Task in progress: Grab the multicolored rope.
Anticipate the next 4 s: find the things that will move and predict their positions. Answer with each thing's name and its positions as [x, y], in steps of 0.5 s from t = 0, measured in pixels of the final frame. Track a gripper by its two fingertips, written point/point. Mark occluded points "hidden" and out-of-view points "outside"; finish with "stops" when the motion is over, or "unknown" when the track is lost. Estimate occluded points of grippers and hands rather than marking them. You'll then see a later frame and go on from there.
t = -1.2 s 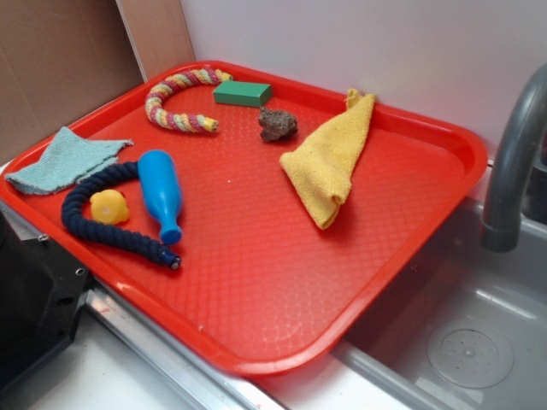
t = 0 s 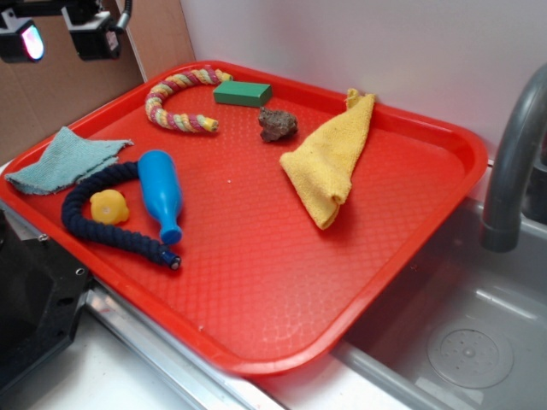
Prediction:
multicolored rope: [180, 99] [180, 99] [180, 99] [180, 101] [187, 99] [190, 98] [179, 101] [155, 79] [141, 55]
black robot gripper: [35, 58]/[85, 56] [44, 63]/[93, 59] [94, 95]/[143, 86] [133, 124]/[181, 113] [157, 124]/[194, 116] [169, 122]/[194, 117] [159, 128]/[178, 126] [114, 81]/[130, 81] [82, 27]/[94, 28]

